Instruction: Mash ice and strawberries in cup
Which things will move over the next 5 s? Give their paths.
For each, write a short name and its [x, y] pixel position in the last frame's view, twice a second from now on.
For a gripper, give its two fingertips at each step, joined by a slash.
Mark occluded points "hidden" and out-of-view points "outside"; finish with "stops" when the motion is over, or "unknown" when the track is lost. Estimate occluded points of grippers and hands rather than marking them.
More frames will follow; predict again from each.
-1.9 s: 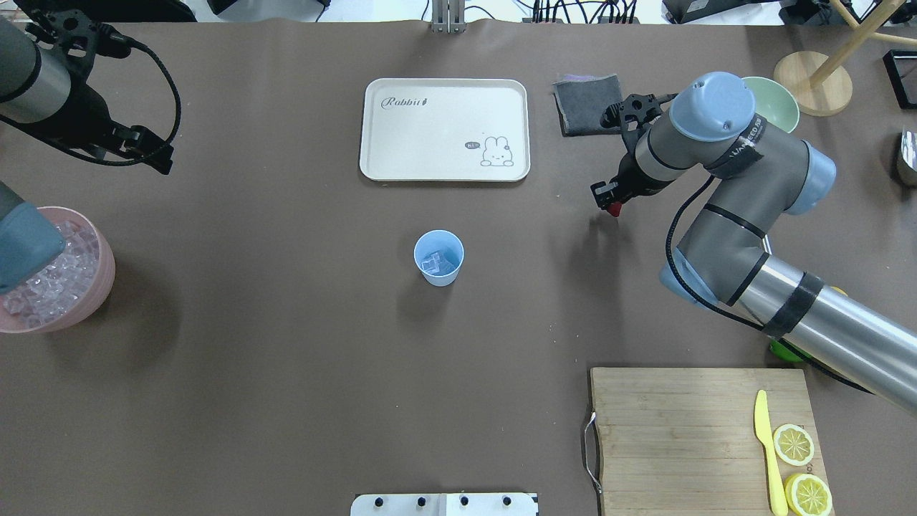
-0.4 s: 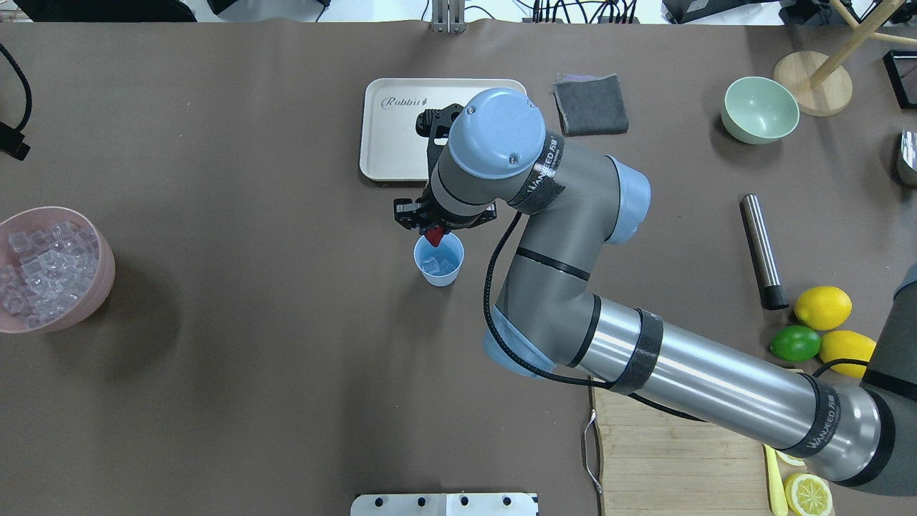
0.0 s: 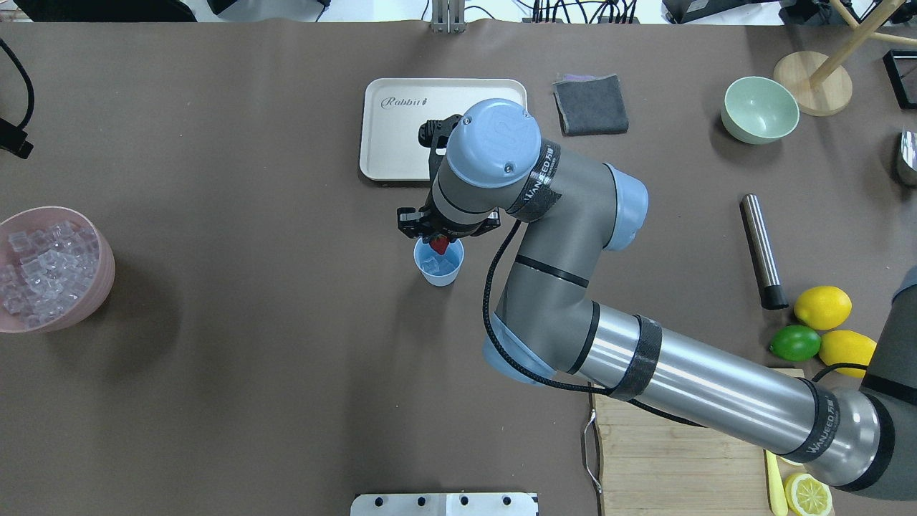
steel muddler with black tip: [762, 251] [762, 251] hidden hidden [762, 251] [762, 251] [762, 251] [749, 225] [650, 185] [542, 143] [453, 177]
robot's left gripper: outside/[25, 151] outside/[19, 149] outside outside outside outside outside outside outside outside outside
robot's right gripper: [422, 239]/[444, 239] [421, 230]/[474, 230] [558, 189]/[616, 191] [688, 206]/[742, 201] [726, 223]/[777, 219] [735, 224]/[773, 222] [738, 226]/[766, 225] [733, 202]/[748, 202] [638, 137]/[653, 135] [513, 110]/[529, 104] [413, 158]/[430, 149]

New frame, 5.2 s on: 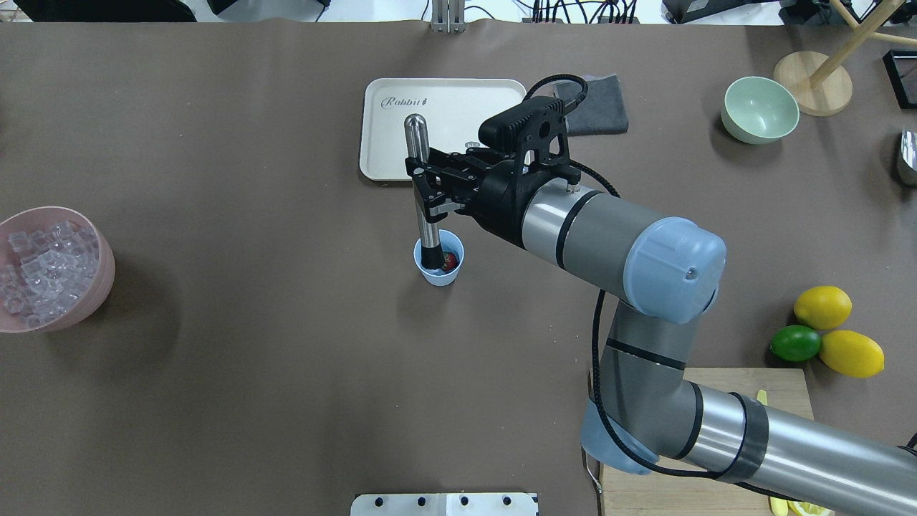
steel muddler with black tip: [424, 192] [422, 181] [429, 186] [433, 197] [438, 208] [426, 192] [427, 193] [429, 198] [441, 184] [453, 170] [516, 159]
robot's right gripper: [404, 163]/[422, 155] [407, 155]/[422, 149] [414, 162]/[429, 155] [422, 178]/[436, 171] [420, 185]/[435, 178] [406, 163]/[421, 157] [408, 162]/[423, 156] [408, 179]/[423, 172] [408, 180]/[423, 173] [404, 142]/[420, 135] [494, 127]/[510, 123]

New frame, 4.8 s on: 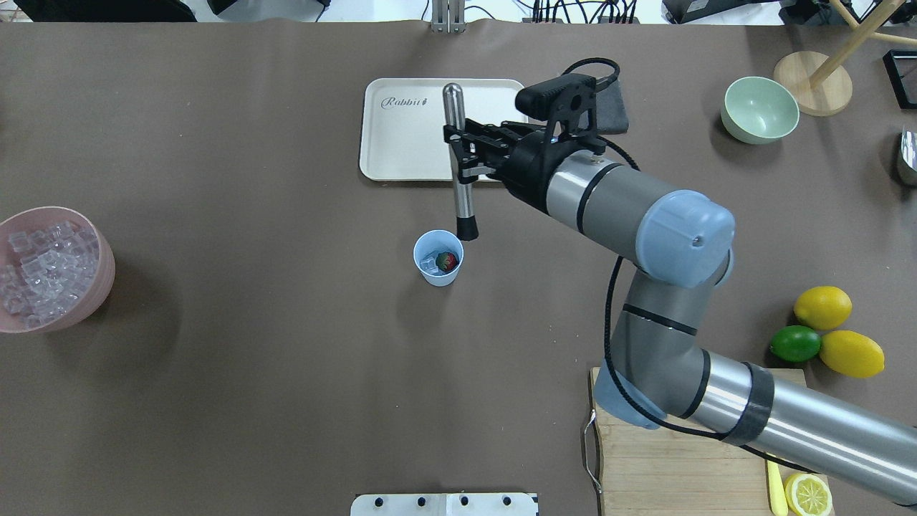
steel muddler with black tip: [460, 162] [580, 164] [684, 206] [723, 234] [747, 231] stops
robot's right gripper: [440, 131]/[457, 126] [571, 124]/[587, 121] [667, 175]/[684, 175] [705, 210]/[721, 210] [729, 205]/[744, 205] [729, 206]/[744, 206] [730, 209]/[745, 209] [716, 204]/[756, 203] [760, 142]/[815, 145] outside outside

